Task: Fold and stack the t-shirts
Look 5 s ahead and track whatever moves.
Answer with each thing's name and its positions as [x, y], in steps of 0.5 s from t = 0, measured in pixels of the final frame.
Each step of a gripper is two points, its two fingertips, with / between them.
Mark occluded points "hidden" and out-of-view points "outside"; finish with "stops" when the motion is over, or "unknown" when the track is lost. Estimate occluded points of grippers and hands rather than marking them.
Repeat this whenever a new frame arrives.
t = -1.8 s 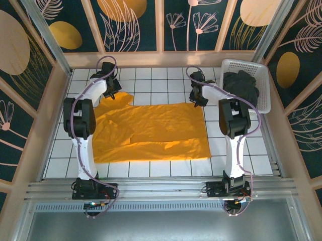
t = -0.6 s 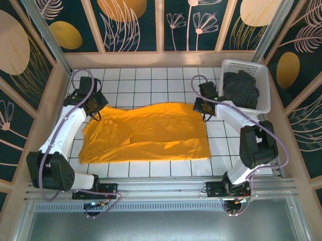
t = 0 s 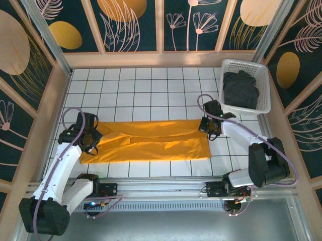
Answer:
orange t-shirt: [145, 142] [145, 142] [145, 143] [145, 143] [146, 142] [148, 120] stops
robot's left gripper: [94, 140]/[94, 140] [88, 141]/[88, 141] [89, 153]/[89, 152] [92, 137]/[95, 132] [92, 138]/[95, 134] [94, 117]/[96, 113] [107, 112]/[110, 109] [114, 122]/[120, 119] [123, 124]/[124, 123] [131, 133]/[134, 132] [108, 126]/[114, 122]
robot's right gripper: [206, 128]/[206, 128] [208, 132]/[208, 132] [206, 134]/[211, 136] [203, 128]/[205, 129] [198, 127]/[202, 128] [197, 104]/[202, 106] [202, 116]/[202, 116] [185, 103]/[192, 105] [184, 104]/[191, 105] [183, 106]/[190, 108] [176, 106]/[183, 108]

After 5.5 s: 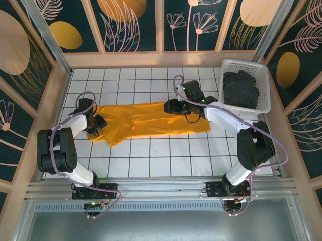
orange t-shirt: [148, 120] [148, 120] [148, 120] [148, 120] [148, 120] [148, 120] [148, 120] [148, 119] [148, 118] [156, 115] [167, 117]
robot's left gripper: [98, 128]/[103, 125] [100, 127]/[103, 125] [100, 129]/[103, 127] [101, 128]/[103, 126] [103, 127]/[103, 127] [97, 117]/[97, 117] [97, 112]/[97, 112] [91, 114]/[98, 111] [112, 115]/[113, 113] [125, 97]/[127, 95] [162, 83]/[165, 80]
robot's right gripper: [164, 109]/[171, 110] [164, 109]/[171, 110] [164, 109]/[171, 110] [164, 110]/[171, 110] [165, 110]/[171, 110] [165, 109]/[171, 110] [167, 110]/[173, 110] [182, 106]/[185, 107] [194, 106]/[195, 106] [203, 122]/[204, 123] [177, 150]/[181, 152]

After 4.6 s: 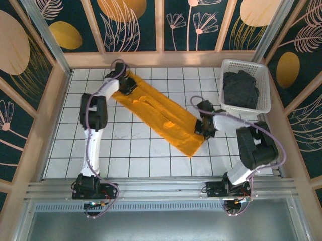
orange t-shirt: [159, 113] [169, 118] [169, 119] [169, 119] [168, 119] [168, 120] [167, 117] [167, 110] [166, 103] [165, 97] [165, 97]
robot's left gripper: [134, 90]/[136, 88] [164, 82]/[167, 78] [155, 85]/[160, 82] [146, 154]/[152, 153] [150, 168]/[157, 167] [149, 169]/[155, 167] [154, 156]/[154, 156] [151, 115]/[151, 115] [149, 99]/[149, 99] [145, 99]/[153, 95] [142, 130]/[149, 124]
robot's right gripper: [200, 133]/[201, 133] [174, 148]/[181, 150] [192, 142]/[199, 146] [190, 157]/[196, 158] [189, 162]/[189, 162] [188, 163]/[188, 164] [184, 148]/[184, 148] [181, 108]/[182, 108] [180, 94]/[180, 95] [179, 90]/[186, 94] [184, 115]/[193, 119]

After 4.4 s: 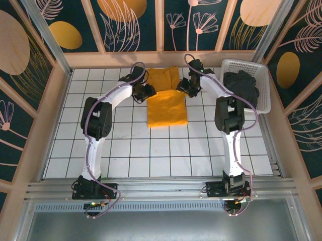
orange t-shirt: [165, 97] [165, 97] [165, 97] [165, 97] [163, 111] [160, 106] [160, 105] [160, 104] [160, 103] [159, 103] [126, 95]
robot's left gripper: [148, 98]/[153, 94] [140, 122]/[147, 117] [149, 130]/[153, 124] [152, 123]/[153, 123] [146, 132]/[146, 132] [142, 109]/[142, 109] [145, 92]/[146, 91] [143, 104]/[149, 97] [165, 122]/[168, 110] [167, 115]/[167, 112] [129, 102]/[129, 102]
robot's right gripper: [179, 91]/[185, 94] [186, 108]/[194, 112] [182, 121]/[188, 124] [184, 121]/[185, 121] [182, 131]/[183, 131] [179, 107]/[179, 107] [177, 87]/[181, 90] [183, 89]/[189, 93] [184, 104]/[191, 109] [189, 103]/[195, 108] [189, 103]/[195, 108]

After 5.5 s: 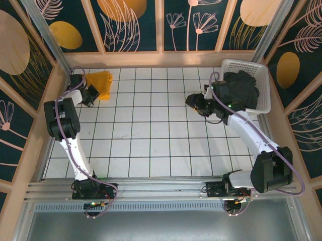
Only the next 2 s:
robot's left gripper: [97, 96]/[97, 95] [88, 99]/[98, 87] [78, 113]/[93, 101] [82, 121]/[99, 114] [82, 115]/[100, 110]
robot's right gripper: [186, 102]/[191, 106] [182, 92]/[192, 101] [219, 93]/[236, 100] [222, 113]/[239, 118] [219, 109]/[235, 113]

